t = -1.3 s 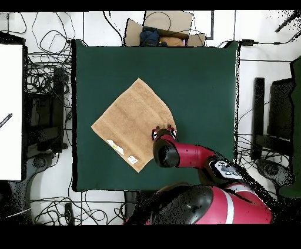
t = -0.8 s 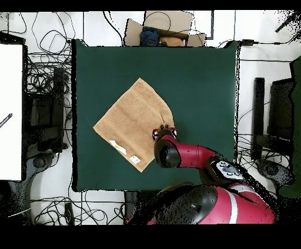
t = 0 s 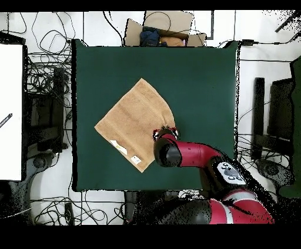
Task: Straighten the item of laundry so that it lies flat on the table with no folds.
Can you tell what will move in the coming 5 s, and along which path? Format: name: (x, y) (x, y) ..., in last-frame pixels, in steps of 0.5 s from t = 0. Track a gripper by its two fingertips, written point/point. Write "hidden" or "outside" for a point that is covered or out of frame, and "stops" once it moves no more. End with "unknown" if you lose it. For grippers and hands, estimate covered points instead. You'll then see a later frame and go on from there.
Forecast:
tan towel: (139, 125) (147, 126) (150, 124) (150, 124) (151, 123) stops
gripper: (164, 128)/(164, 128) (170, 128)/(170, 128) (171, 125)/(171, 125) (167, 129)/(176, 128) (171, 130)/(180, 129) (167, 130)/(176, 129) (162, 131)/(171, 129) (157, 132)/(166, 130) (149, 137)/(158, 135) (143, 141)/(152, 139) (137, 147)/(145, 144)

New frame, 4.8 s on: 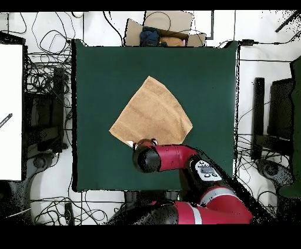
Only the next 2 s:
gripper: (141, 143)/(149, 140) (137, 147)/(145, 145) stops

